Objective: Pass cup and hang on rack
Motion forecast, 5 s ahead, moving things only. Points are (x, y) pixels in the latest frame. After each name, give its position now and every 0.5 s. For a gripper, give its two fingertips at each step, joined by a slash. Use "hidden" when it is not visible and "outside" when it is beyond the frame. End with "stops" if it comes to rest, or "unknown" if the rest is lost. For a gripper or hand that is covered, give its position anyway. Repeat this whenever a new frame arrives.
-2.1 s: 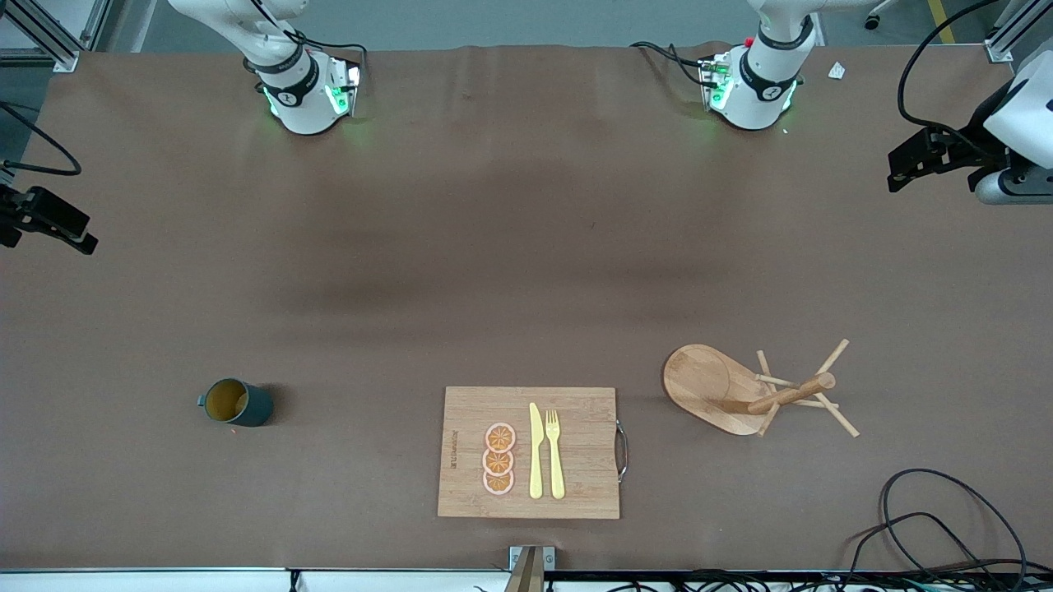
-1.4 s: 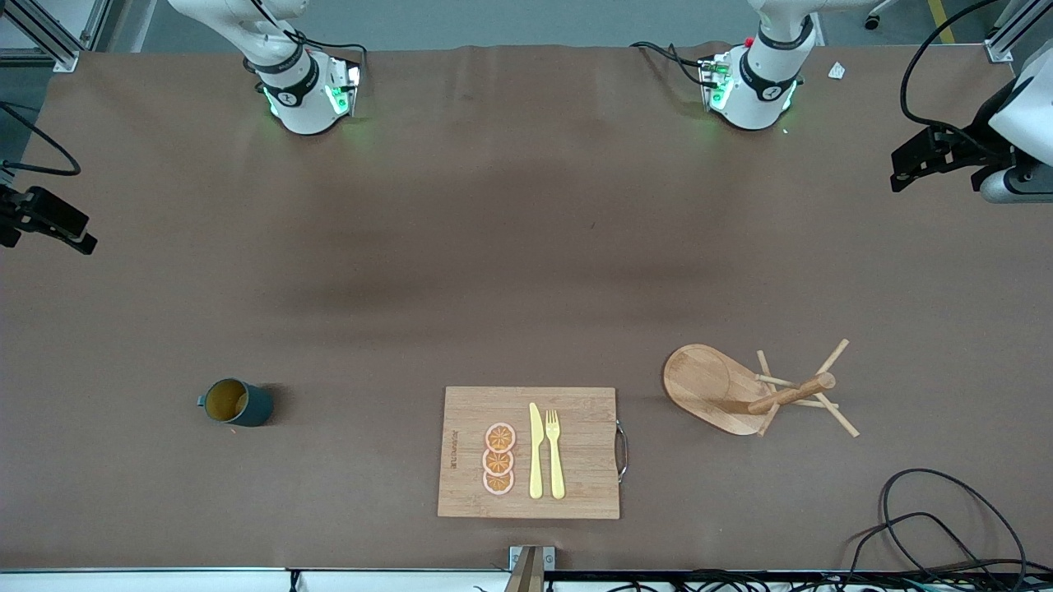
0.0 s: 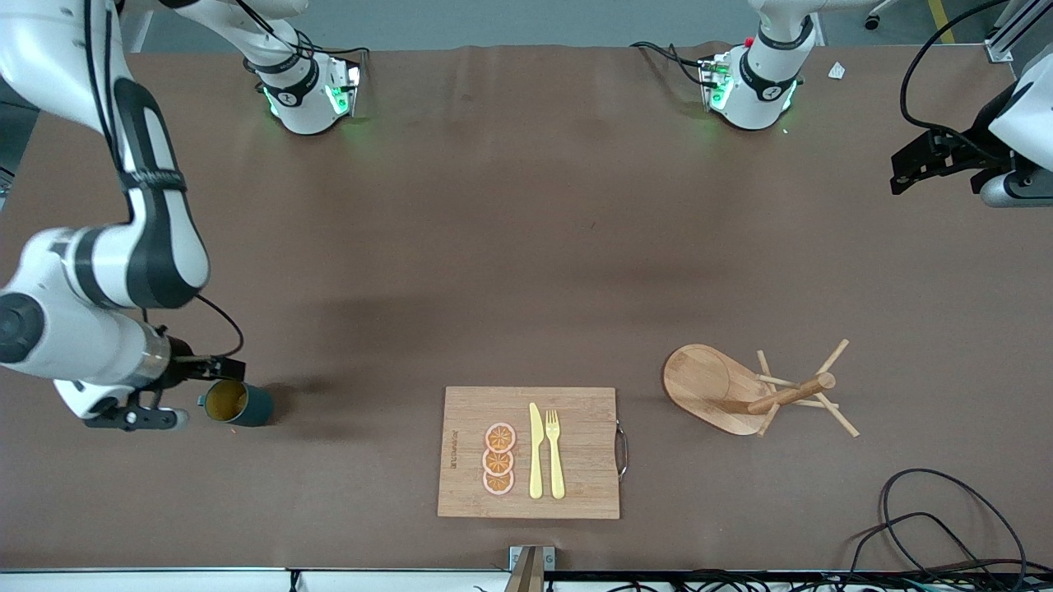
dark teal mug: (237, 403) (237, 403) (237, 403) (266, 398) (347, 384) (512, 316) (567, 297) (581, 298) stops
robot's left gripper: (895, 189)/(969, 188) (899, 189)/(974, 187) (897, 190)/(971, 189) (889, 196)/(962, 195) (889, 196)/(962, 195) (887, 195)/(960, 195) (881, 195)/(954, 195) (828, 201)/(898, 196) (811, 213)/(878, 207) (700, 242)/(760, 228) (598, 285)/(647, 260)
robot's right gripper: (188, 375)/(239, 377) (225, 398)/(267, 398) (239, 398)/(247, 399) (252, 400)/(254, 400) (358, 372)/(360, 372) (524, 303)/(526, 303) (588, 275)/(590, 276) (588, 288)/(595, 290) (534, 326)/(573, 339) (385, 364)/(440, 374) (186, 374)/(244, 379)

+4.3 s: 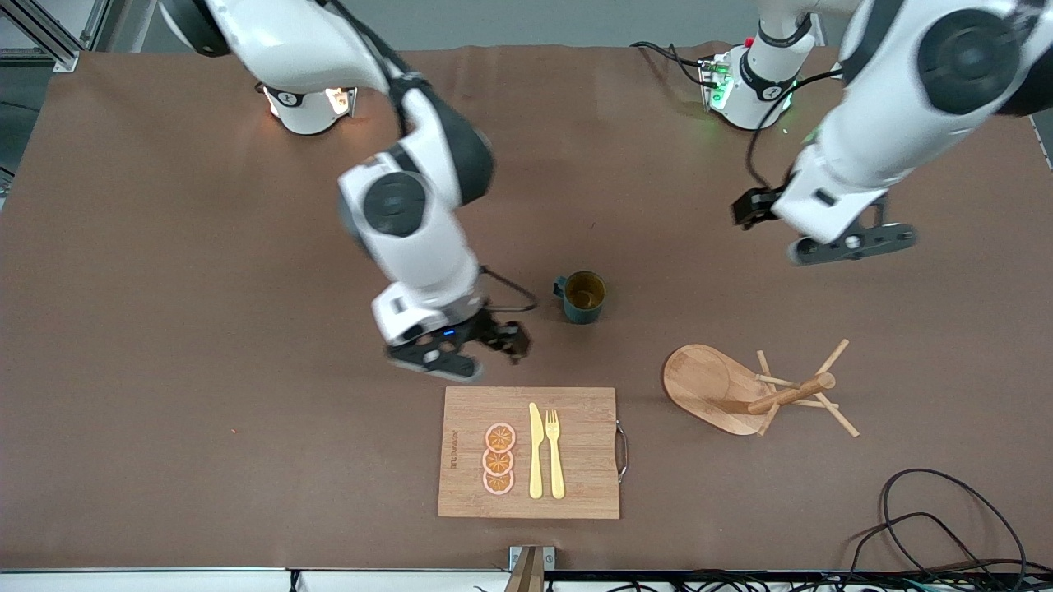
dark teal mug: (581, 298) (581, 298) (581, 298) (581, 298) (581, 298) (581, 298) (581, 298) (581, 298) (581, 297) (582, 301) (600, 311)
robot's left gripper: (750, 223)/(814, 214) (632, 276)/(686, 254) (566, 292)/(608, 262) (540, 296)/(572, 262) (533, 299)/(558, 263) (533, 298)/(553, 264) (545, 293)/(564, 260) (550, 289)/(565, 263) (557, 279)/(562, 271) (558, 283)/(563, 275) (567, 294)/(573, 284)
robot's right gripper: (463, 348)/(515, 359) (264, 377)/(322, 382) (75, 355)/(137, 357) (3, 289)/(71, 292) outside/(68, 259) (2, 239)/(71, 243) outside/(67, 239) outside/(64, 239) stops

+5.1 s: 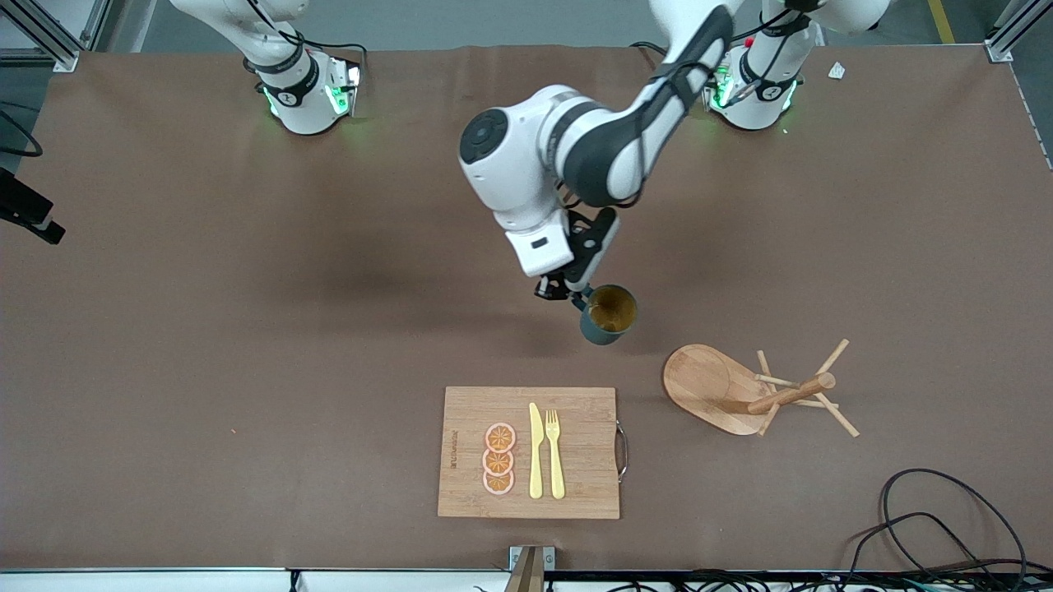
dark teal mug: (607, 314) (646, 320) (686, 325) (717, 334) (734, 348) (747, 361) (734, 365) (737, 369) (756, 372) (761, 374) (767, 376)
robot's left gripper: (577, 295)/(583, 286) (611, 288)/(617, 277) (676, 298)/(679, 286) (730, 299)/(732, 287) (772, 330)/(772, 317) (774, 345)/(773, 333) (760, 352)/(760, 339) (762, 358)/(762, 345) (783, 360)/(783, 347) (792, 364)/(792, 351) (795, 366)/(794, 353)
robot's right gripper: outside/(57, 238) outside/(58, 237) outside/(57, 237) outside/(58, 237) outside/(58, 237) outside/(56, 237) outside/(55, 236) outside/(54, 236) outside/(53, 236) outside/(38, 235) outside/(32, 234)

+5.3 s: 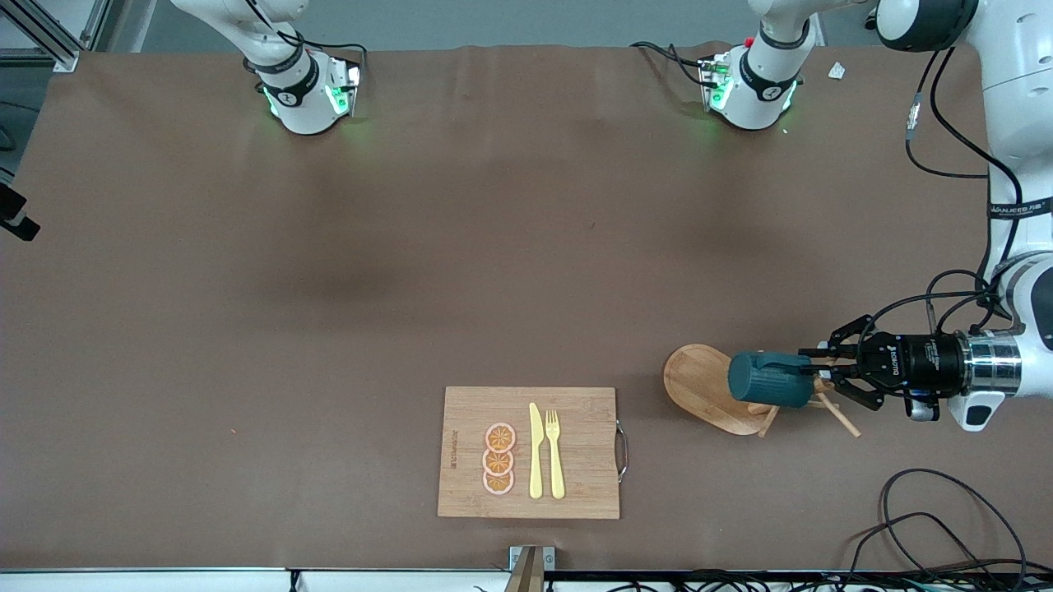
robot's left gripper: (800, 368)/(799, 356) (798, 375)/(796, 349) (816, 387)/(811, 328) (777, 337)/(790, 284) (783, 312)/(815, 271) (812, 303)/(864, 273) (937, 228)/(1010, 211) (948, 181)/(1024, 169) (952, 171)/(1028, 160) stops

